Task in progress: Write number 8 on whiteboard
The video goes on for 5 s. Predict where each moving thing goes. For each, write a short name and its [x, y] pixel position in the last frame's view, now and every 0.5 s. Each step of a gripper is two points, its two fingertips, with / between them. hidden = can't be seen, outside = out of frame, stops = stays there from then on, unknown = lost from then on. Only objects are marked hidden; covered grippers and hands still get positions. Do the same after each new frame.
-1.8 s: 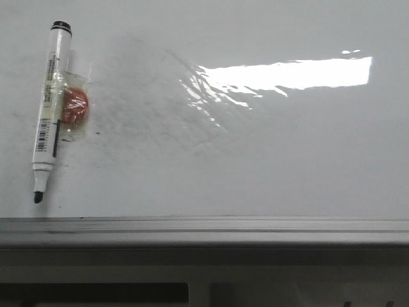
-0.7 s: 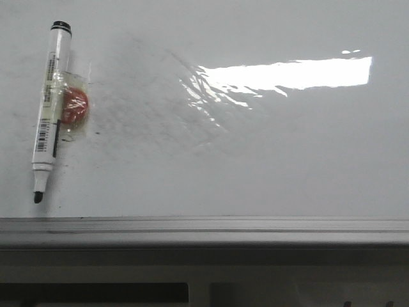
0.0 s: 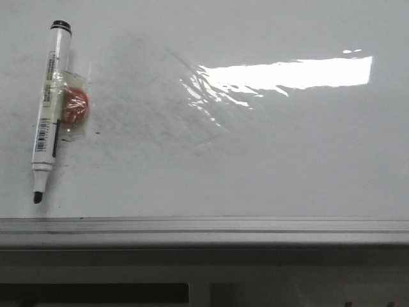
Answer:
white marker with taped red magnet: [52, 110] [52, 110] [52, 110] [57, 109] [83, 107] [108, 104] [125, 102] [138, 102] [159, 69] [188, 25] [205, 26]
left black gripper: outside outside outside [15, 124]/[7, 115] [57, 141]/[45, 128] [98, 158]/[82, 141] [115, 156]/[99, 132] [127, 158]/[112, 130] outside outside outside

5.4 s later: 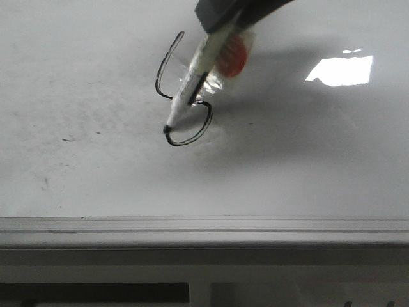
white marker with taped red magnet: [212, 51] [182, 18] [140, 21] [120, 40] [119, 62] [90, 87] [59, 105] [61, 124] [62, 130] stops
left black gripper: outside outside [53, 78]/[34, 51] [93, 101]/[74, 74] [117, 125]/[101, 100] [93, 136]/[79, 123] [69, 144]/[56, 144] [78, 126]/[44, 139] outside outside outside
right black gripper: [203, 23]/[238, 23] outside outside [118, 1]/[151, 0] [108, 22]/[148, 20] [98, 47]/[152, 47] [94, 59]/[158, 60] [104, 59]/[164, 58] outside outside outside

